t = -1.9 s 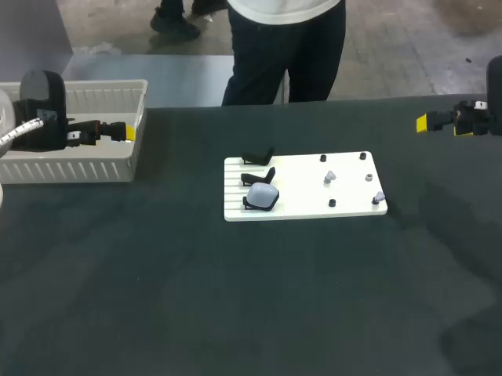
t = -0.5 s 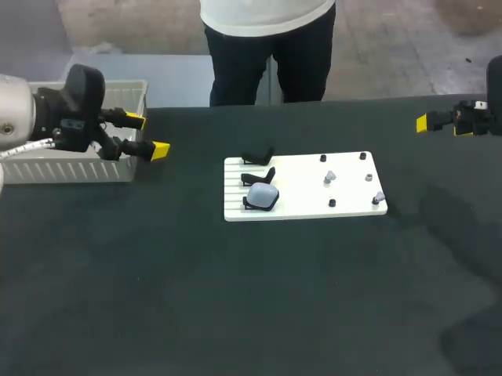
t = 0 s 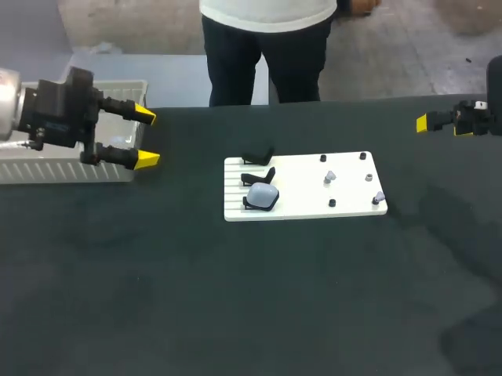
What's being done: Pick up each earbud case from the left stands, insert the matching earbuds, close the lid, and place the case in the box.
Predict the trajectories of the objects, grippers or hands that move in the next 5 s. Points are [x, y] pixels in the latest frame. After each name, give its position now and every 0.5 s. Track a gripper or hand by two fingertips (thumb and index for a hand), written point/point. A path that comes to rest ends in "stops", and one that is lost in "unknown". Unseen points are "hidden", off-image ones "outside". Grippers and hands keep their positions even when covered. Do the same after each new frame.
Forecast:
hand on the right: [351, 9]/[357, 16] [269, 45]/[277, 52] [277, 45]/[285, 51] [285, 45]/[294, 50] [299, 40]/[305, 51] [307, 37]/[310, 52] [301, 38]/[304, 54] [318, 26]/[322, 38] [336, 14]/[340, 23] [328, 10]/[332, 22] [310, 19]/[313, 34]
robot's left gripper: [153, 120]/[157, 157] [177, 138]/[177, 175] [219, 157]/[224, 194] [222, 158]/[227, 195] [229, 171]/[234, 207] [244, 176]/[251, 212] [254, 181]/[260, 214] [258, 187]/[262, 211] [263, 190]/[265, 208] stops

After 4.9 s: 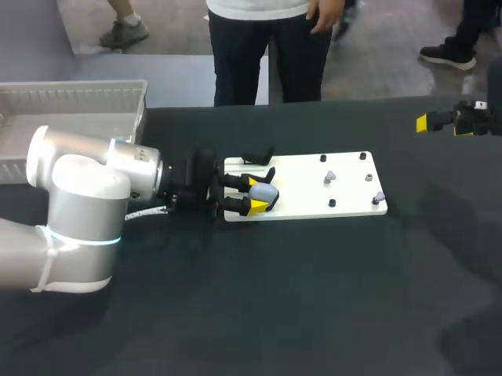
lavender earbud case: [263, 195] [263, 194] [261, 186] [260, 173] [272, 154] [291, 144] [299, 141] [307, 139] [294, 136] [285, 139] [284, 139]
hand on the right: [308, 18]/[312, 33] [315, 22]/[318, 37] [314, 16]/[317, 30] [315, 13]/[318, 27] [312, 21]/[315, 36] [308, 28]/[313, 43] [319, 22]/[323, 37] [330, 17]/[334, 31] [337, 22]/[342, 35] [297, 32]/[300, 49] [306, 34]/[310, 49]
robot's left gripper: [264, 191]/[266, 205] [265, 194]/[266, 204] [265, 192]/[266, 201] [263, 175]/[263, 185] [275, 151]/[276, 161] [301, 142]/[302, 152] [311, 141]/[312, 151] [311, 143]/[311, 153] [301, 139]/[301, 148] [293, 142]/[293, 152] [290, 142]/[290, 152]
robot's right gripper: [420, 128]/[456, 130] [420, 128]/[456, 130] [420, 128]/[456, 130] [420, 128]/[456, 130] [377, 147]/[411, 143] [338, 151]/[370, 143] [320, 146]/[351, 139] [321, 142]/[351, 135] [355, 149]/[388, 141] [372, 168]/[411, 157] [379, 182]/[421, 168]

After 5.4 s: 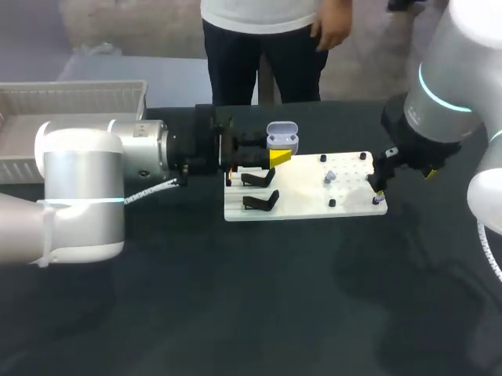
lavender earbud: [380, 197] [380, 197] [380, 197] [380, 197] [380, 197] [380, 197] [380, 197] hidden hidden hidden [367, 161]
hand on the right: [312, 35]/[318, 50] [297, 35]/[301, 51] [330, 30]/[335, 44] [317, 28]/[321, 44] [315, 24]/[320, 40] [315, 23]/[319, 39] [322, 27]/[326, 41] [321, 30]/[325, 45] [321, 21]/[325, 36] [312, 13]/[315, 30] [317, 15]/[323, 25]
robot's right gripper: [380, 191]/[423, 174] [378, 193]/[421, 175] [370, 205]/[412, 188] [370, 208]/[401, 196] [374, 205]/[392, 198] [376, 204]/[390, 199] [375, 205]/[390, 199] [375, 203]/[388, 198] [378, 201]/[386, 199] [375, 185]/[382, 182] [363, 167]/[372, 163]

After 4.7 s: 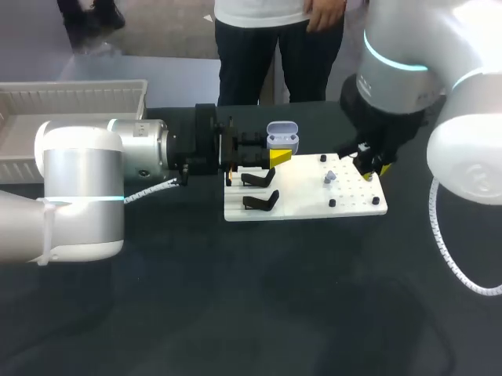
lavender earbud: hidden [367, 161] [346, 161] [328, 156] [317, 149] [303, 133] [294, 126] [289, 129] stops
hand on the left: outside outside outside outside outside outside outside [169, 9]/[158, 23] [192, 9]/[184, 22] [231, 8]/[226, 20] [246, 8]/[243, 20]
hand on the right: [306, 12]/[308, 31] [325, 16]/[333, 22] outside outside outside outside outside outside outside outside outside
robot's right gripper: [369, 176]/[377, 173] [363, 168]/[371, 164] [345, 164]/[355, 163] [329, 161]/[339, 164] [323, 157]/[332, 160] [304, 129]/[313, 132] [290, 124]/[299, 126] [285, 129]/[295, 132] [286, 132]/[295, 134] stops

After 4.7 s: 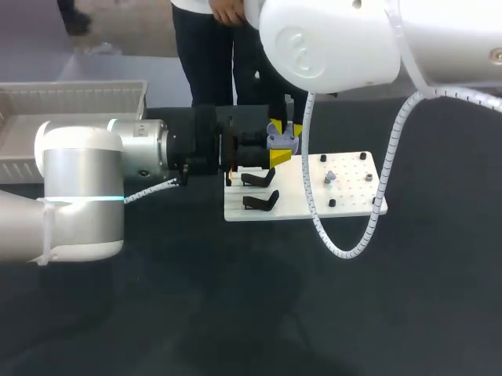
hand on the left: [246, 8]/[243, 20] [246, 7]/[243, 20] [246, 7]/[242, 20] [246, 5]/[243, 20] [246, 4]/[242, 19] [245, 5]/[241, 20] [220, 13]/[216, 30] [211, 15]/[205, 31] [208, 14]/[201, 28] [204, 14]/[197, 29] [202, 15]/[196, 30]
hand on the right: outside outside outside outside outside outside [239, 14]/[245, 26] outside outside [288, 6]/[295, 14] [285, 12]/[282, 27]
robot's right gripper: [287, 132]/[296, 134] [288, 135]/[297, 137] [287, 137]/[296, 139] [286, 137]/[297, 140] [279, 126]/[307, 129] [303, 140]/[361, 137] [312, 141]/[369, 141] [330, 136]/[379, 152] [322, 160]/[365, 179] [317, 169]/[353, 186] [321, 174]/[346, 186]

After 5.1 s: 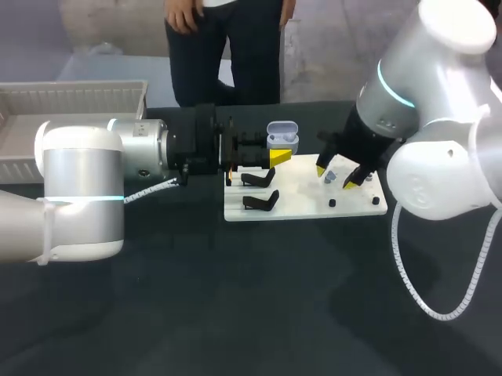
lavender earbud: [330, 176] [330, 176] [330, 176] [330, 176] [330, 176] [330, 176] [336, 173] [349, 165] [335, 146] [298, 126] [284, 128]
hand on the left: [202, 16]/[195, 31] [226, 9]/[224, 24] [251, 3]/[252, 17] [249, 2]/[248, 12] [248, 2]/[246, 10] [250, 2]/[248, 11] outside outside outside outside outside
hand on the right: [284, 13]/[280, 30] [281, 13]/[276, 27] [278, 12]/[272, 24] [278, 9]/[273, 21] [278, 8]/[274, 20] outside outside outside outside outside outside
robot's right gripper: [322, 176]/[345, 186] [322, 178]/[340, 187] [322, 178]/[337, 185] [324, 179]/[335, 184] [326, 181]/[334, 185] [327, 181]/[334, 184] [332, 177]/[340, 179] [348, 173]/[357, 174] [332, 149]/[341, 149] [292, 127]/[301, 125] [279, 130]/[288, 127]

